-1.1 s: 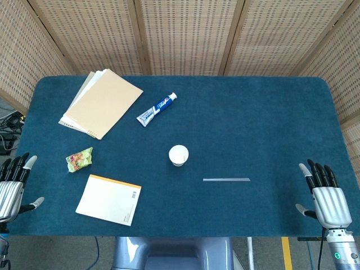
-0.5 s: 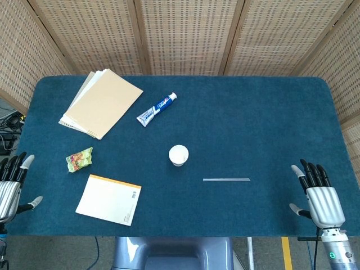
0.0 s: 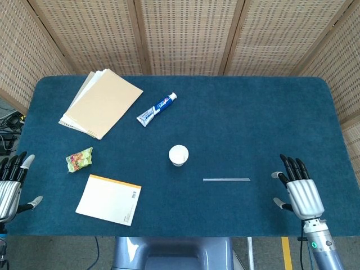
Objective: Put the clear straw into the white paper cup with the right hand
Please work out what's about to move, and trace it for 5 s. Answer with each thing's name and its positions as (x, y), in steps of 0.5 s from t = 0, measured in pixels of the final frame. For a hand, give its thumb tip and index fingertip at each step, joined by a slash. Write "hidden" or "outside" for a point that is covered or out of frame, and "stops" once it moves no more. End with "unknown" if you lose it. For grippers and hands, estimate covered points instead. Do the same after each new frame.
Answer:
clear straw: (226, 179) (226, 179) (226, 179) (226, 179) (226, 179) (227, 180) (226, 180) (226, 177) (223, 171) (209, 151) (183, 138)
left robot hand: (42, 197)/(34, 155) (42, 196)/(33, 155) (43, 197)/(36, 155) (44, 197)/(38, 156) (45, 197)/(39, 156) (46, 197)/(40, 156) stops
right robot hand: (274, 199)/(272, 175) (251, 192)/(249, 178) (245, 183)/(245, 175) (241, 182)/(241, 176) (238, 182)/(238, 176) (238, 181)/(238, 177) (237, 182)/(238, 178) (236, 181)/(238, 177) (235, 175)/(236, 171) (218, 159)/(221, 155) (191, 148)/(193, 145)

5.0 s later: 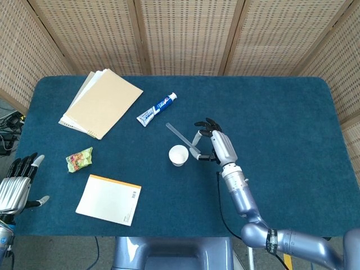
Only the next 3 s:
clear straw: (183, 138) (174, 137) (165, 138) (165, 140) (172, 142) (170, 148) (168, 151)
right robot hand: (191, 148)/(193, 145) (180, 147)/(183, 144) (171, 148)/(174, 145) (171, 149)/(174, 145) (177, 150)/(181, 146) (176, 157)/(181, 143) (179, 159)/(184, 135)

